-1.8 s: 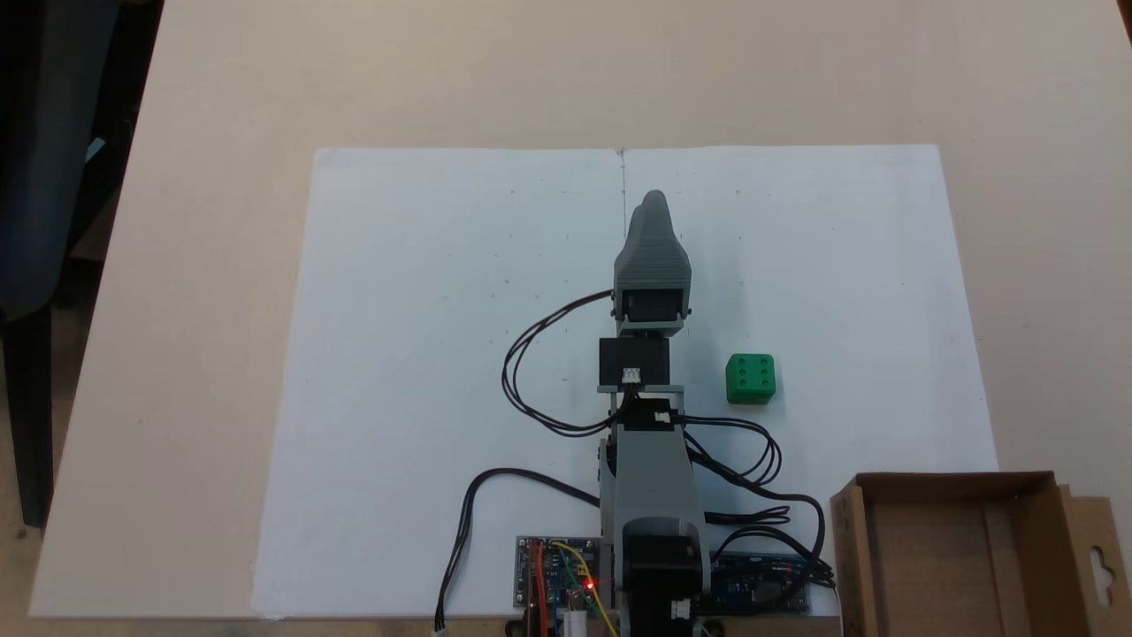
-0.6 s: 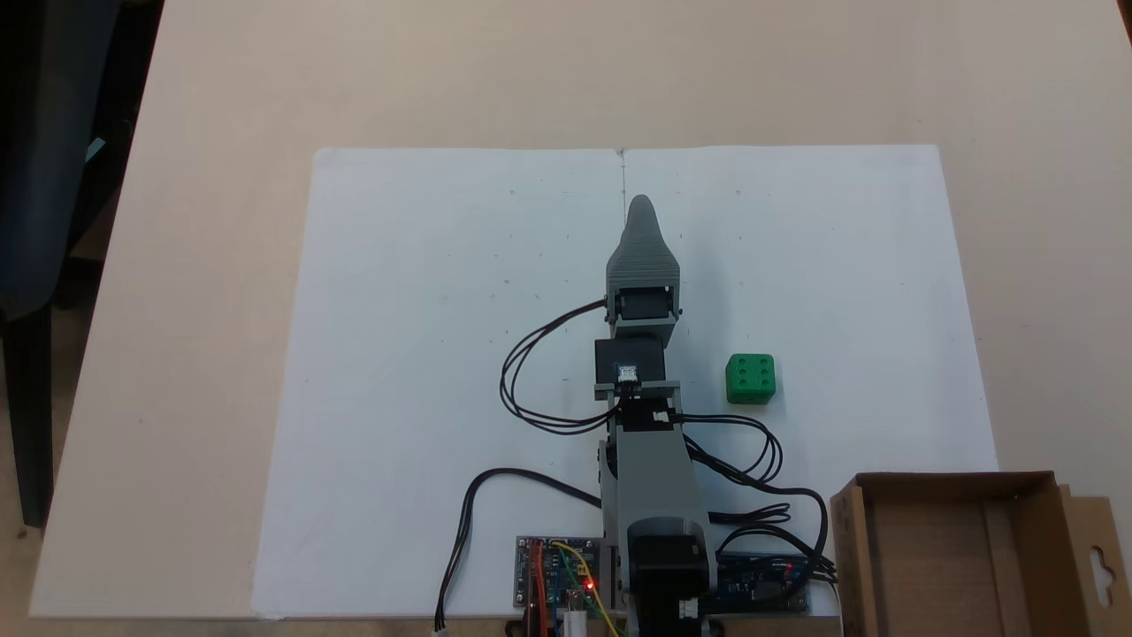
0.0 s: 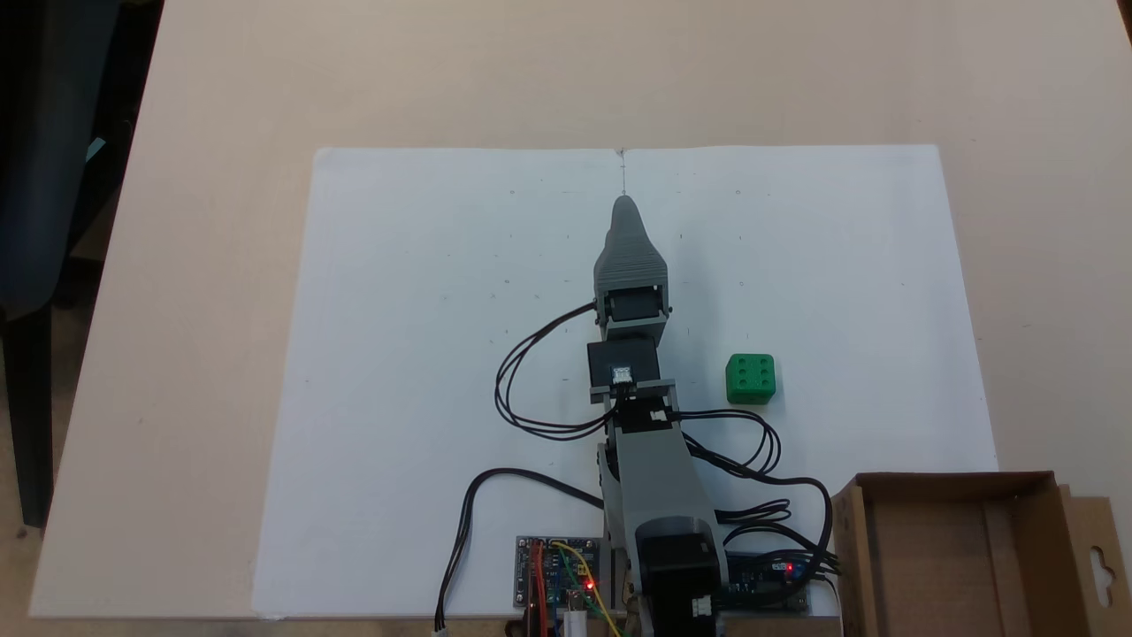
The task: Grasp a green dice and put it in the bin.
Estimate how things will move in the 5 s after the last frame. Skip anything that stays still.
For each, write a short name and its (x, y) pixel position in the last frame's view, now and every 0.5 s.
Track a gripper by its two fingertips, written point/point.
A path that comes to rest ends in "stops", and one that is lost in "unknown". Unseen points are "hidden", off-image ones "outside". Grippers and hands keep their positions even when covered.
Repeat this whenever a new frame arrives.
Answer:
grey robot gripper: (624, 198)/(621, 219) (646, 163)/(642, 186) (705, 239)/(690, 267) (752, 315)/(728, 343) (746, 358)/(724, 367) (758, 377)/(732, 369) (756, 399)/(716, 372) (752, 401)/(715, 372) (754, 396)/(720, 372) stops

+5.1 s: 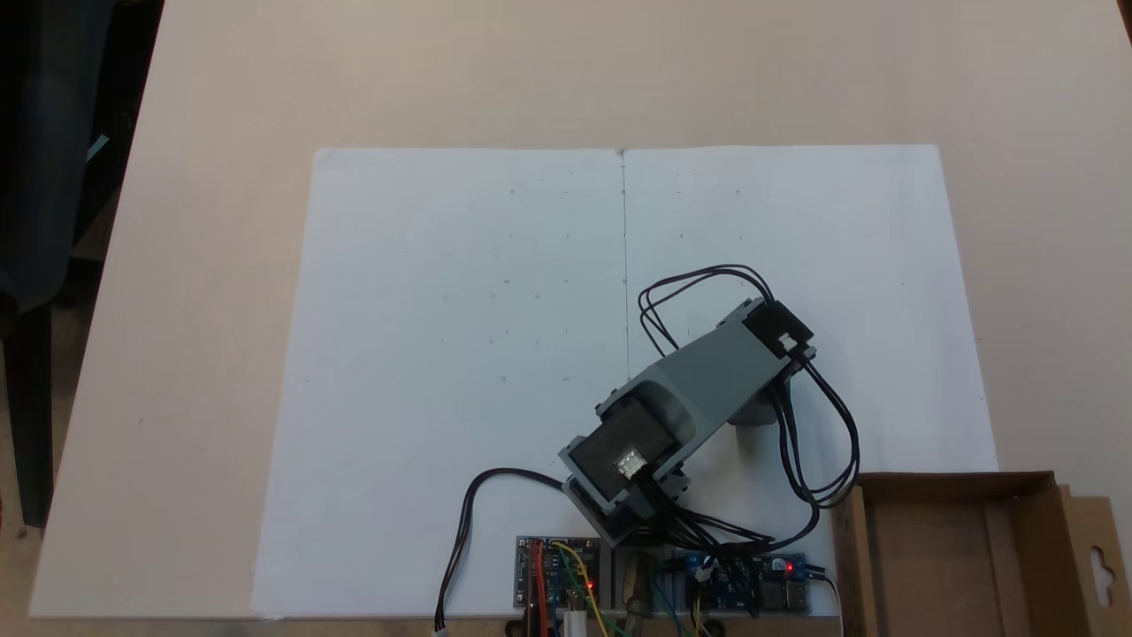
grey robot gripper: (759, 398)/(727, 370) (761, 395)/(730, 370) (764, 393)/(734, 368) (763, 391)/(734, 368) (762, 389)/(734, 368) (872, 271)/(838, 294) (1038, 331)/(990, 345) (1026, 497)/(983, 488) (1040, 536)/(987, 524) (1092, 369)/(1028, 383) (1026, 150)/(987, 184)

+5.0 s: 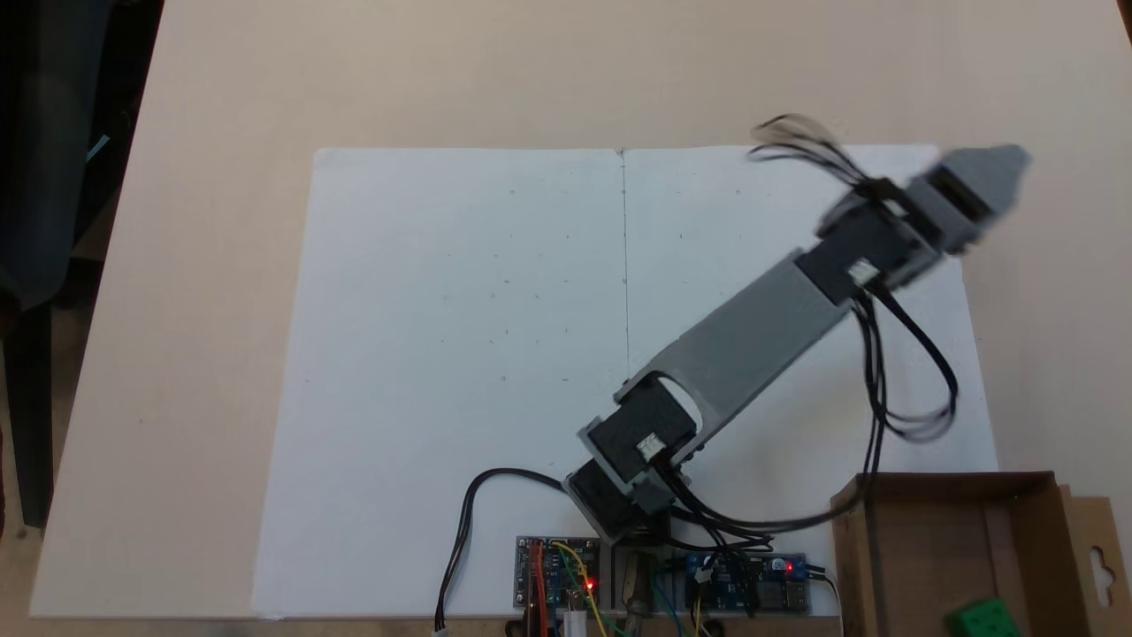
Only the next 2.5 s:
grey robot gripper: (1026, 150)/(987, 184) (723, 46)/(715, 85) (647, 180)/(646, 211) (640, 256)/(640, 277) (641, 223)/(640, 242) (642, 209)/(640, 225)

